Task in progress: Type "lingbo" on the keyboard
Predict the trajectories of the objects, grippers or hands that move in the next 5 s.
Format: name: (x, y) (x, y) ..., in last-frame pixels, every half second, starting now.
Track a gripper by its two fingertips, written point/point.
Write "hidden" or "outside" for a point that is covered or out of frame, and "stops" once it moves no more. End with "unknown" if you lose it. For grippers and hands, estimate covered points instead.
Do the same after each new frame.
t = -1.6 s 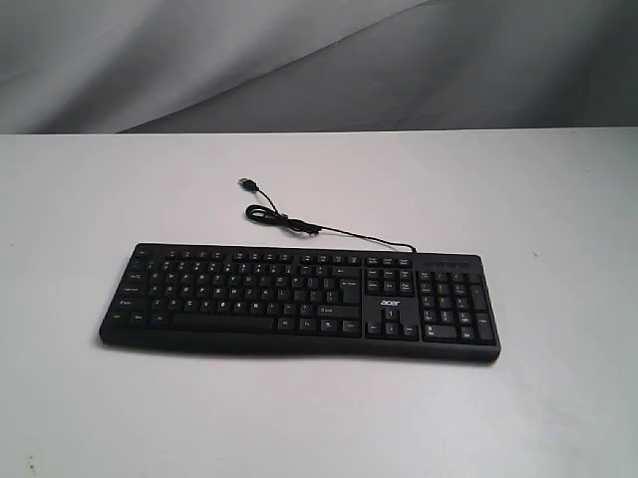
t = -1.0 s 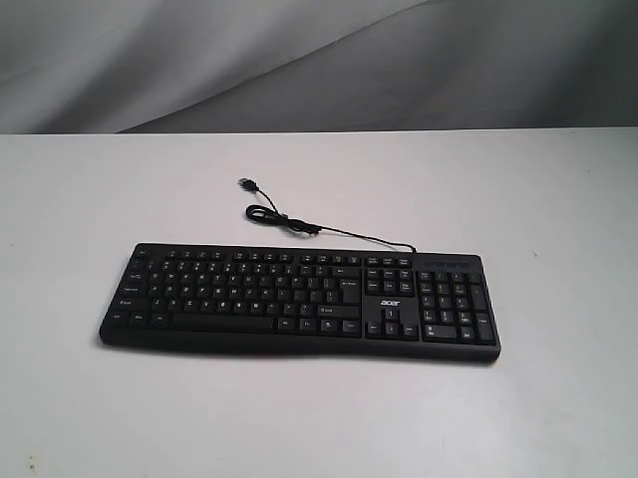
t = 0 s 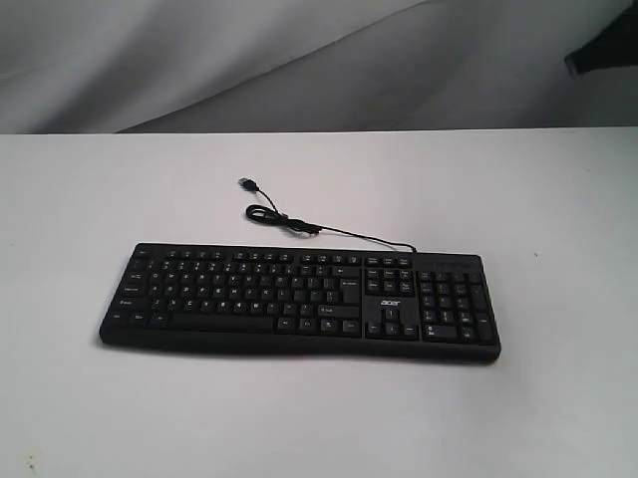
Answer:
robot's right gripper: (631, 46)/(631, 46) (281, 236)/(281, 236) (268, 277)/(268, 277) (274, 278)/(274, 278) (274, 285)/(274, 285) (278, 285)/(278, 285) (276, 275)/(276, 275) (256, 266)/(256, 266) (256, 266)/(256, 266) (257, 265)/(257, 265) (258, 272)/(258, 272)

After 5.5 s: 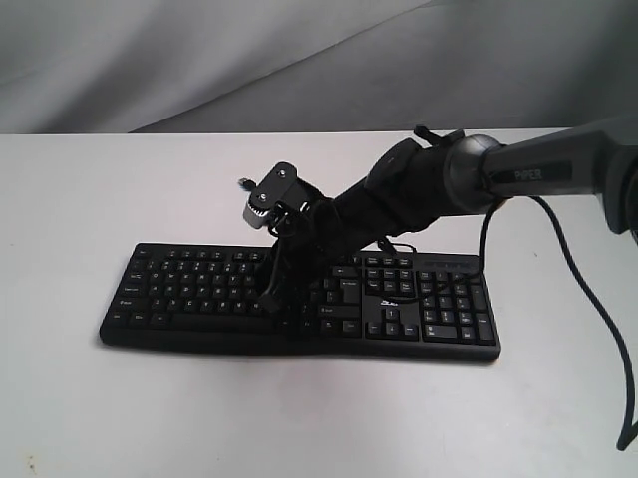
robot's right gripper: (259, 276)/(259, 276) (240, 276)/(240, 276) (230, 297)/(230, 297) (230, 297)/(230, 297) (233, 302)/(233, 302) (211, 271)/(211, 271) (210, 277)/(210, 277) (207, 279)/(207, 279) (207, 283)/(207, 283) (210, 298)/(210, 298) (212, 300)/(212, 300)

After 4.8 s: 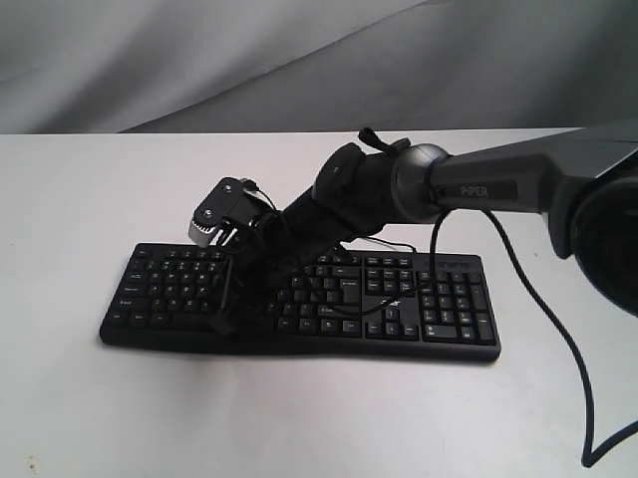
robot's right gripper: (211, 300)/(211, 300) (212, 300)/(212, 300) (213, 285)/(213, 285) (263, 255)/(263, 255) (279, 257)/(279, 257) (276, 265)/(276, 265) (273, 266)/(273, 266) (274, 274)/(274, 274) (260, 110)/(260, 110) outside outside

